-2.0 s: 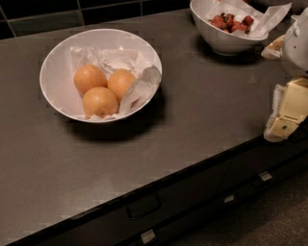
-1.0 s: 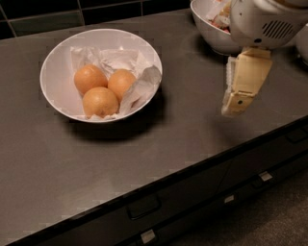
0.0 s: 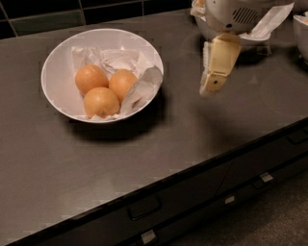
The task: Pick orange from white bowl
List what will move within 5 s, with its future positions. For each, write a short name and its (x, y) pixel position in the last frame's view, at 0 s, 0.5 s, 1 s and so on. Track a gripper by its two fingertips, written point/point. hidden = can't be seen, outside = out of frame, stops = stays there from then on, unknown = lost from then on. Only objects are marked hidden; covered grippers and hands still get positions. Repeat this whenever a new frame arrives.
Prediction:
robot gripper: (205, 93)/(192, 12) (178, 74)/(163, 10) (164, 68)/(149, 8) (153, 65)/(136, 7) (131, 59)/(110, 7) (123, 63)/(108, 27) (124, 69)/(111, 40) (125, 75)/(113, 48) (125, 81)/(113, 55) (125, 83)/(113, 58) (124, 83)/(113, 61)

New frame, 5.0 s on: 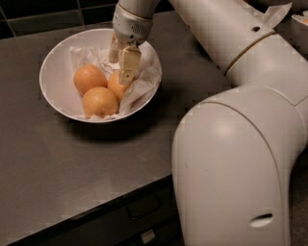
robot gripper: (124, 83)/(113, 61) (123, 83)/(113, 62) (123, 85)/(112, 63) (123, 91)/(114, 67) (124, 94)/(115, 70) (125, 95)/(116, 71) (125, 96)/(117, 73) (126, 97)/(117, 74) (127, 100)/(118, 77) stops

